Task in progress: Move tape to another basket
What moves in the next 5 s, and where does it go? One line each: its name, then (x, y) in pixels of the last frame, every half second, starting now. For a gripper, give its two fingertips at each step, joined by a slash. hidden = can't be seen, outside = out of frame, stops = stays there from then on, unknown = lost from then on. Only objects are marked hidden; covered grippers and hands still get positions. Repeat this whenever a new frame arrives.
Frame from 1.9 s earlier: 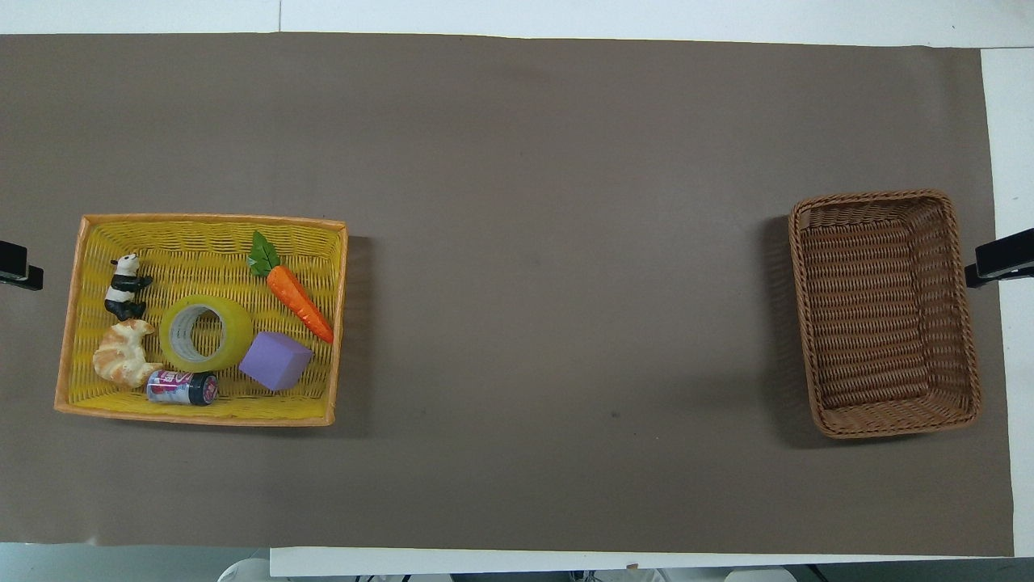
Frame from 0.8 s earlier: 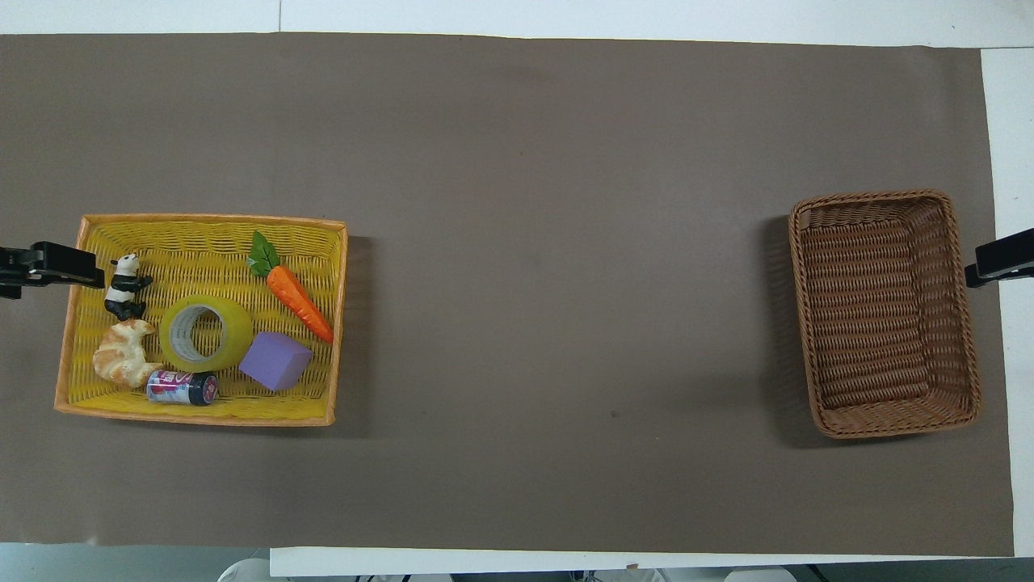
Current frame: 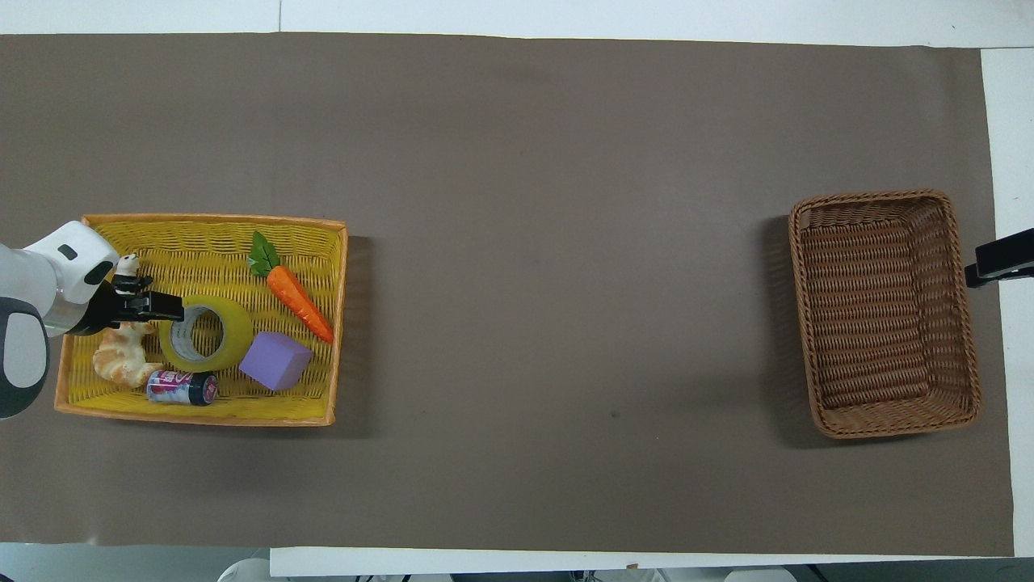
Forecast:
yellow tape roll: (207, 333) (207, 333) (207, 333) (207, 333) (207, 333) (207, 339) (189, 296) (316, 247) (408, 232) (437, 252) (461, 268)
robot's left gripper: (173, 312)/(113, 320) (181, 320)/(122, 325) (199, 340)/(143, 343) (190, 345)/(161, 346) (192, 346)/(162, 347) (186, 347)/(171, 348) (146, 298)/(130, 299) (296, 258)/(281, 264) (390, 238)/(375, 244) (410, 262)/(395, 266) (433, 274)/(417, 277)
robot's right gripper: outside/(973, 277) outside/(973, 277) outside/(973, 277) outside/(973, 277) outside/(973, 277) outside/(973, 277) outside/(973, 277) outside/(970, 286) (923, 278)/(881, 278) (761, 244)/(746, 232) (574, 239)/(548, 226)

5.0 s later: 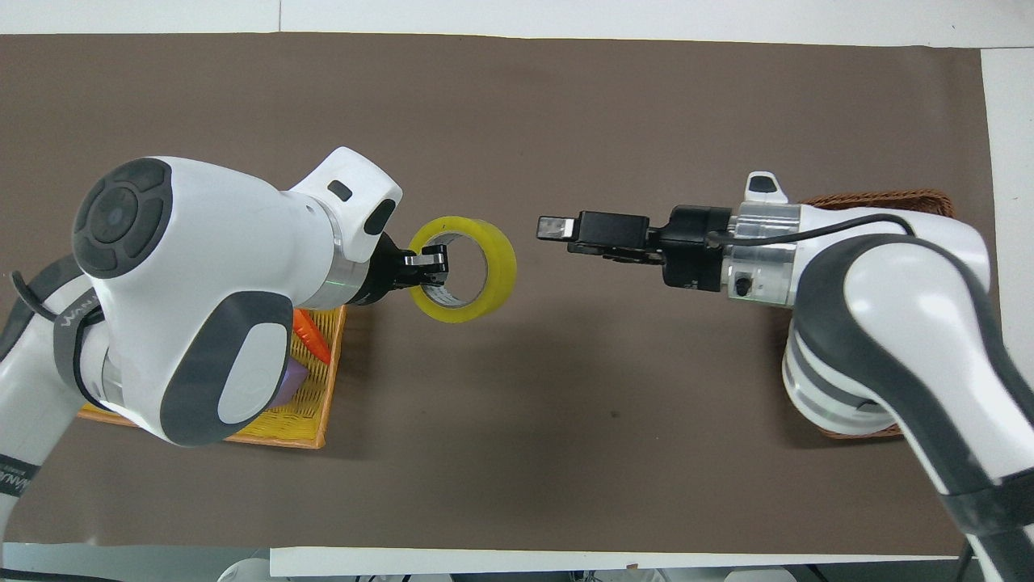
yellow tape roll: (462, 268) (459, 275) (459, 275) (459, 276) (459, 276) (456, 276) (455, 278) (454, 278) (490, 277) (691, 279) (827, 286)
robot's left gripper: (433, 274)/(417, 277) (429, 279)/(413, 281) (429, 280)/(413, 282) (429, 280)/(413, 282) (429, 281)/(413, 283) (427, 280)/(411, 283) (440, 277)/(398, 284) (357, 270)/(283, 286) (139, 246)/(60, 265) (64, 261)/outside (45, 261)/outside
robot's right gripper: (567, 242)/(539, 230) (552, 258)/(519, 256) (532, 267)/(496, 272) (506, 277)/(467, 281) (501, 278)/(467, 277) (492, 277)/(470, 277) (492, 279)/(470, 278) (492, 279)/(470, 278) (498, 275)/(477, 274) (695, 258)/(688, 252) (887, 294)/(888, 287)

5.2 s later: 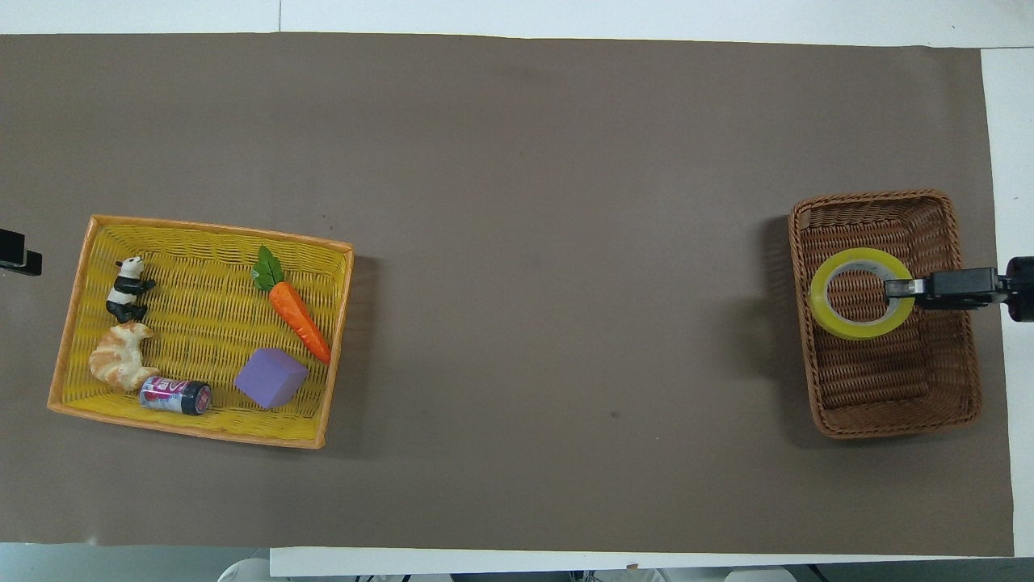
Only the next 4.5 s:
yellow tape roll: (861, 293) (860, 304) (872, 306) (881, 315) (880, 327) stops
robot's right gripper: (880, 295)/(881, 289) (877, 302)/(876, 299) (886, 302)/(885, 301) (900, 312)/(899, 310) (901, 323)/(898, 324) (916, 317)/(912, 319) (966, 289)/(946, 302) (1002, 254)/(940, 263) (1008, 254)/(926, 250) (1019, 234)/(934, 231)

